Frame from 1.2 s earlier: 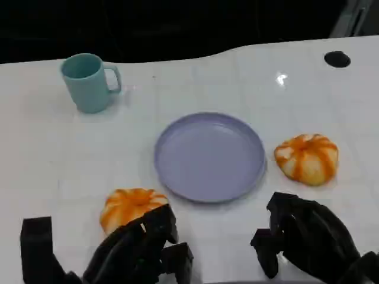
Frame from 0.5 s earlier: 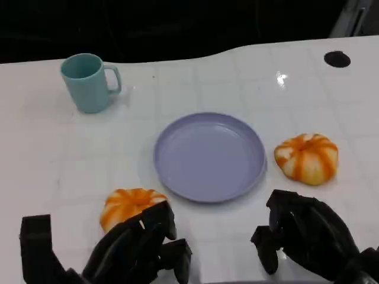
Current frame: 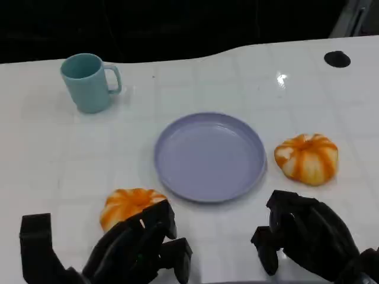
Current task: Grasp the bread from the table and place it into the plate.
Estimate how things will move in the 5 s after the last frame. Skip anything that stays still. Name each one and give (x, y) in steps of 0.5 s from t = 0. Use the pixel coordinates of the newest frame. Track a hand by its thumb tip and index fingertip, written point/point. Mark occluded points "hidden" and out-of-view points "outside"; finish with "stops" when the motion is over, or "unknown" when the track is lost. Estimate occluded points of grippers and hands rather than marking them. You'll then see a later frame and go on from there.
orange striped bread roll: (136, 217) (136, 217) (136, 217) (136, 217) (136, 217) (136, 217) (136, 217) (136, 218) (130, 211) (127, 205) (123, 199)
left black robot hand: (184, 282)/(174, 238) (180, 264)/(181, 233) (170, 255)/(195, 197) (164, 261)/(186, 183) (150, 256)/(172, 178) (136, 250)/(158, 173) (138, 250)/(155, 173) (137, 259)/(151, 189) (135, 248)/(149, 185) (131, 237)/(143, 186) (128, 227)/(138, 187)

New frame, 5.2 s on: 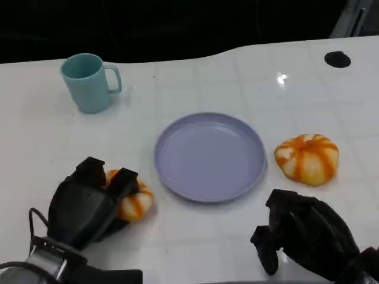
orange striped bread roll: (122, 196) (124, 171) (145, 161) (167, 151) (185, 145) (188, 152) (191, 159) (193, 164) stops
left black robot hand: (126, 222)/(136, 187) (128, 199)/(138, 163) (148, 187)/(159, 153) (169, 176)/(181, 143) (185, 167)/(198, 134) (188, 170)/(200, 133) (191, 173)/(202, 133) (190, 183)/(199, 142) (177, 225)/(176, 191) (175, 265)/(167, 226) (177, 280)/(167, 238)
right black robot hand: (272, 275)/(274, 233) (271, 275)/(274, 233) (273, 275)/(275, 233) (274, 276)/(277, 234) (275, 276)/(278, 234) (275, 277)/(278, 235) (275, 278)/(278, 235) (275, 279)/(278, 237) (277, 282)/(279, 239) (278, 283)/(279, 241) (279, 283)/(280, 242)

